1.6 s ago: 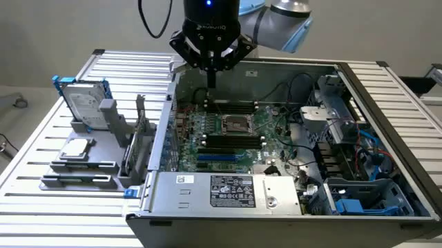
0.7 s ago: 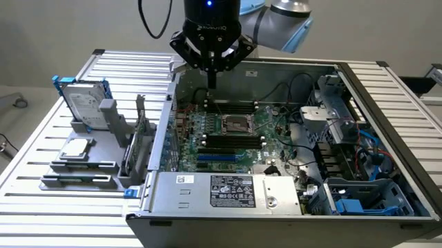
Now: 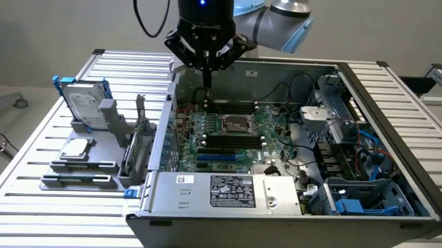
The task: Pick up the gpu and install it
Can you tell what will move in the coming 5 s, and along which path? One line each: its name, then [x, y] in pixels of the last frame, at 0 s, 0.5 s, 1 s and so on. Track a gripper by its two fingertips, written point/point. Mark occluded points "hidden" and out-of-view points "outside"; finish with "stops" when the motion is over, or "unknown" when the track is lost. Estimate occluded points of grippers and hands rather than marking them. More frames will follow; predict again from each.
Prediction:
gripper: [207, 84]/[207, 84] [198, 81]/[198, 81] [189, 77]/[189, 77] [181, 74]/[180, 74] [172, 71]/[171, 71] [161, 68]/[161, 68] [151, 66]/[150, 66] [140, 66]/[139, 66] [127, 66]/[127, 66] [117, 66]/[116, 66] [115, 66]/[114, 66]

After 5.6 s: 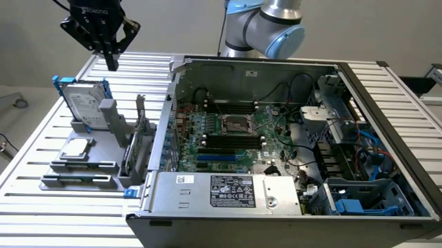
gripper: [114, 68]/[113, 68] [114, 72]/[113, 72] [114, 75]/[114, 75] [117, 80]/[117, 80] [118, 81]/[118, 81] [118, 81]/[118, 81] [118, 81]/[118, 81] [119, 81]/[117, 81] [124, 81]/[112, 81] [126, 84]/[112, 84] [127, 90]/[111, 89]

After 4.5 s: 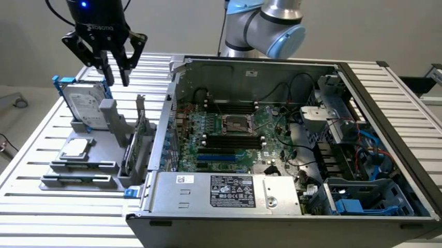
gripper: [126, 84]/[112, 84] [127, 90]/[111, 89] [128, 97]/[110, 96] [127, 104]/[109, 104] [128, 111]/[110, 110] [131, 115]/[113, 114] [132, 118]/[115, 118] [133, 121]/[116, 121] [134, 124]/[117, 124] [135, 127]/[119, 127] [136, 130]/[120, 130]

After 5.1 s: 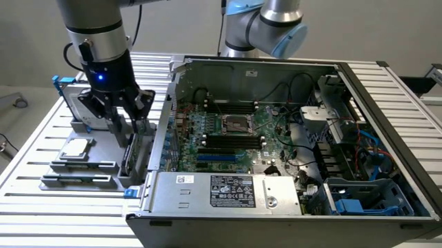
gripper: [137, 130]/[120, 130] [137, 133]/[121, 133] [138, 136]/[122, 135] [139, 138]/[123, 137] [139, 139]/[123, 138] [139, 140]/[124, 139] [140, 141]/[124, 140] stops

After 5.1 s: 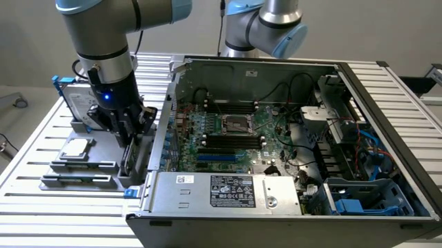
green graphics card: [134, 143] [133, 143] [133, 143] [133, 143] [133, 143] [133, 142] [133, 141] [134, 139] [133, 136] [132, 132] [130, 127]
gripper: [138, 142]/[126, 142] [136, 142]/[128, 142] [136, 142]/[128, 142] [136, 142]/[128, 142] [136, 142]/[129, 142] [136, 142]/[129, 142] [137, 140]/[129, 140] [137, 138]/[129, 137] [136, 135]/[129, 134] [135, 131]/[127, 130] [134, 126]/[126, 126]

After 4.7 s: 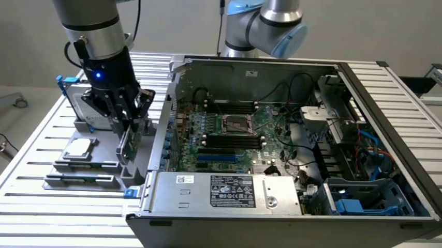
green graphics card: [131, 130] [130, 125] [129, 120] [128, 113] [128, 107] [127, 100] [135, 95] [147, 88] [157, 83] [171, 87] [184, 91]
gripper: [135, 129]/[127, 129] [134, 124]/[126, 124] [132, 119]/[124, 119] [129, 111]/[121, 111] [127, 103]/[118, 102] [131, 94]/[122, 94] [141, 86]/[131, 86] [152, 79]/[142, 79] [164, 76]/[154, 76] [177, 78]/[167, 77] [191, 82]/[181, 81]

